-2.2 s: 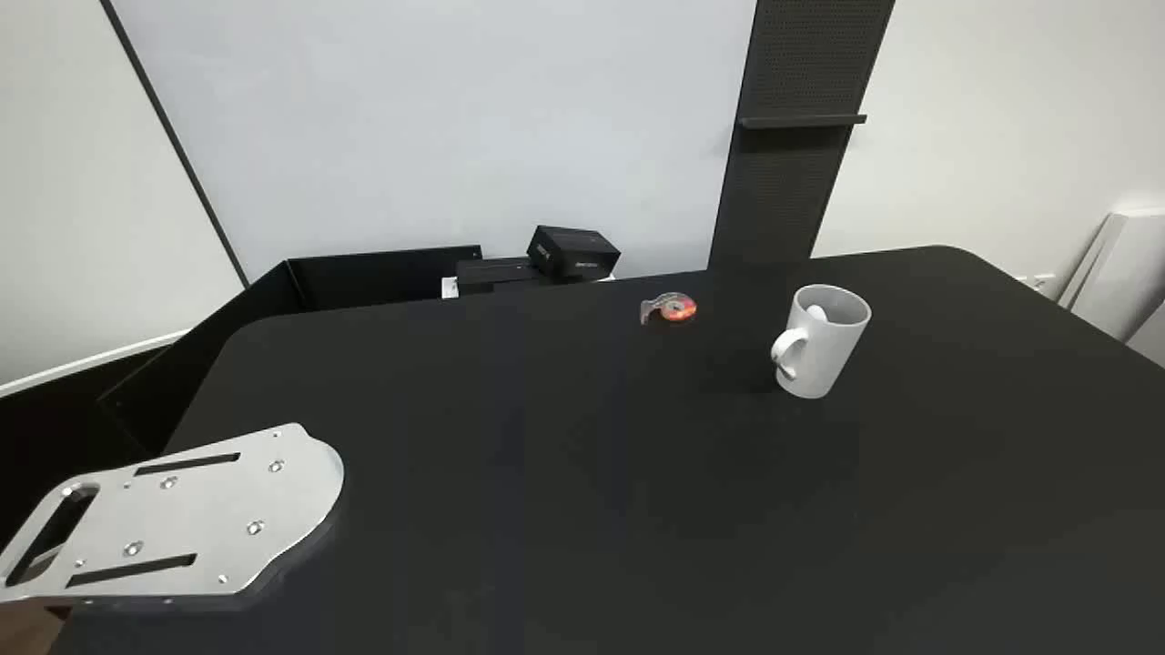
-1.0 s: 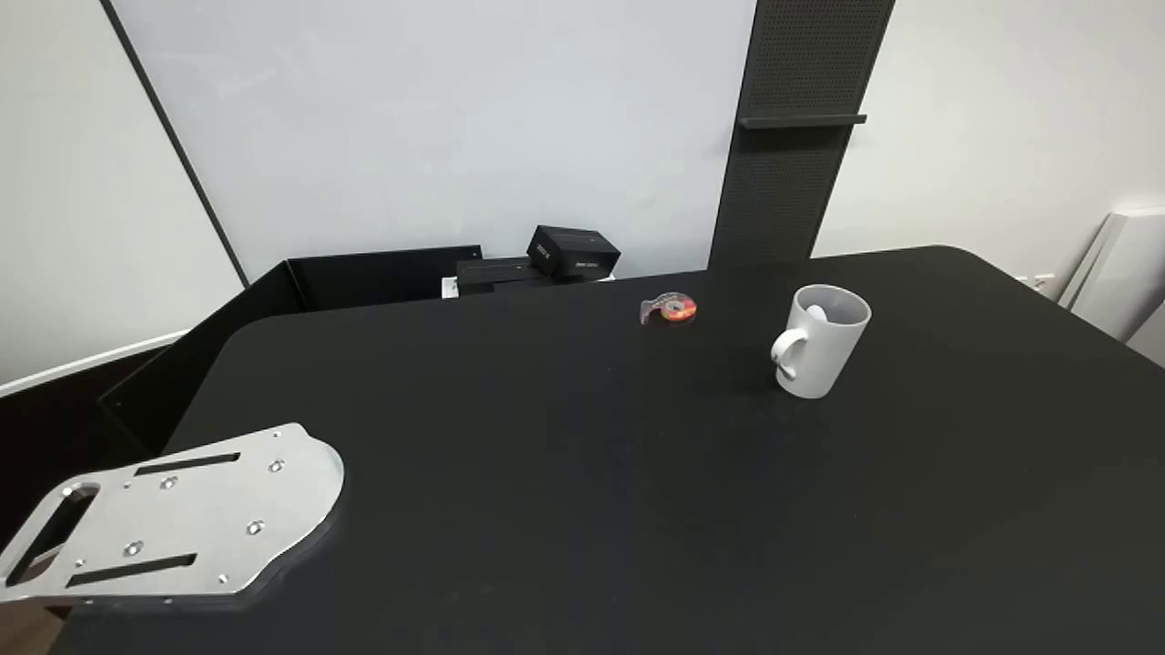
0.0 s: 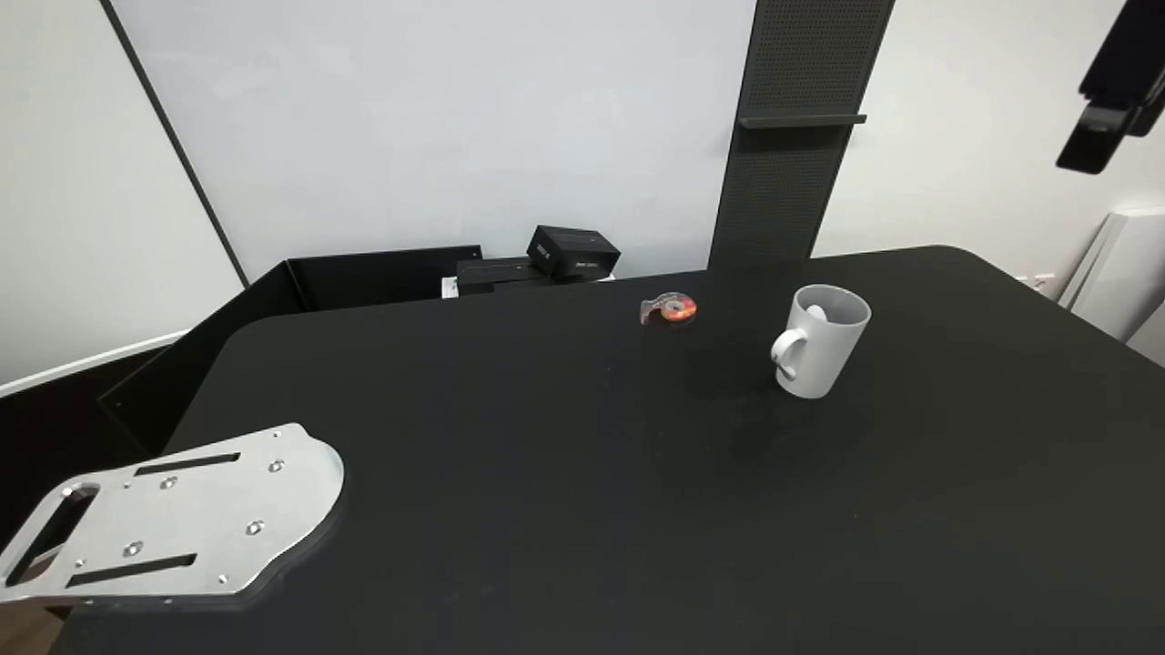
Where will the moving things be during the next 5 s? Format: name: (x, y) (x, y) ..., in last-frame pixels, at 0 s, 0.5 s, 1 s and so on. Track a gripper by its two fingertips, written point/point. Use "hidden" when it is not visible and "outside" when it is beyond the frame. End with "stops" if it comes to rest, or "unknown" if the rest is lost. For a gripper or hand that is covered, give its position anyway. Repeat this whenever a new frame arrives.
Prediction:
gripper: (1123, 129)/(1081, 163) (1002, 171)/(971, 211) (934, 193)/(909, 235) (903, 216)/(874, 258) (916, 228)/(881, 270) (917, 229)/(882, 271) (898, 244)/(861, 283) (873, 250)/(834, 286) (856, 264)/(817, 298) (843, 268)/(804, 302) (838, 278)/(799, 312)

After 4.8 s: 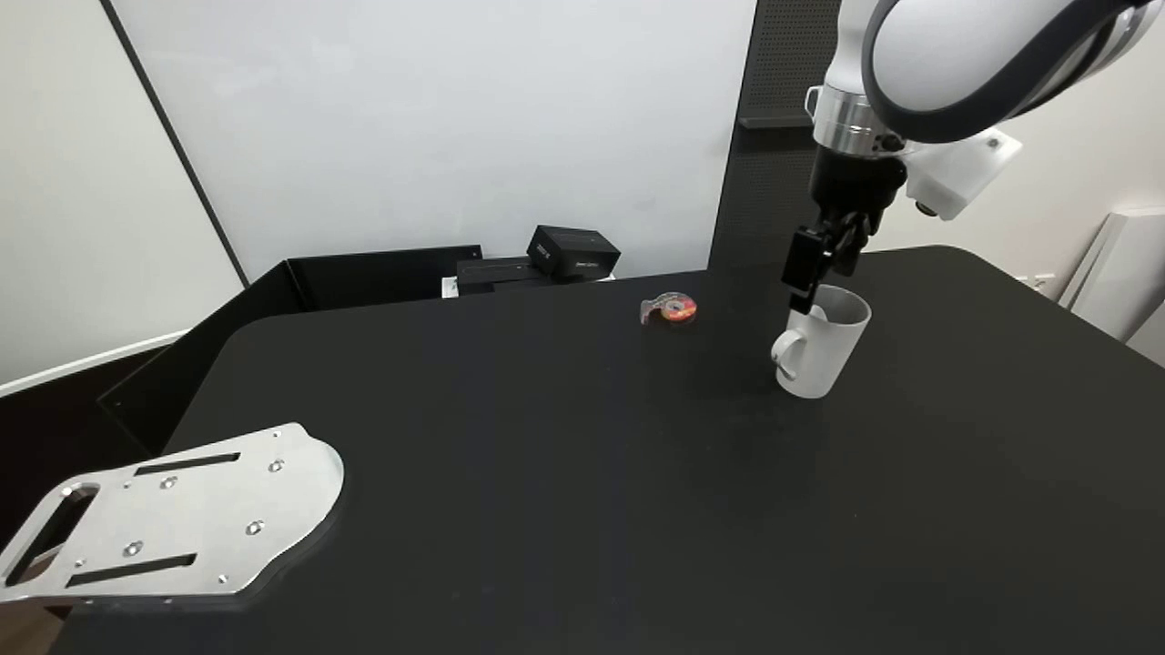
white plastic spoon: (812, 342) (812, 342) (812, 342) (813, 341) (812, 329) (808, 307) (815, 279) (833, 250) (838, 254) (827, 318) (817, 390)
gripper: (839, 273)/(800, 308) (836, 281)/(798, 315) (826, 294)/(800, 317) (814, 307)/(808, 312) (808, 302)/(806, 303) (795, 270)/(794, 271) (802, 243)/(800, 244) (820, 208)/(819, 209) (821, 201)/(818, 201) (796, 265)/(793, 265) (783, 336)/(780, 336)

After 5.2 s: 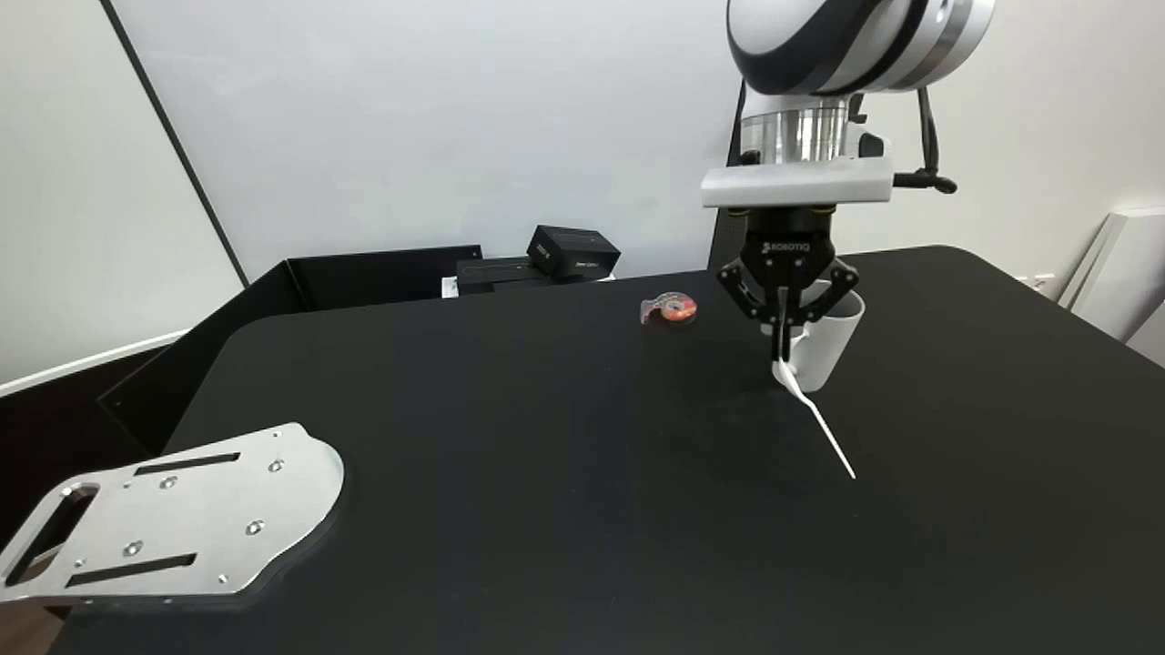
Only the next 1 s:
white plastic spoon: (814, 417) (825, 456) (832, 473)
gripper: (782, 359)/(779, 358) (788, 401)/(785, 400) (789, 408)/(770, 406)

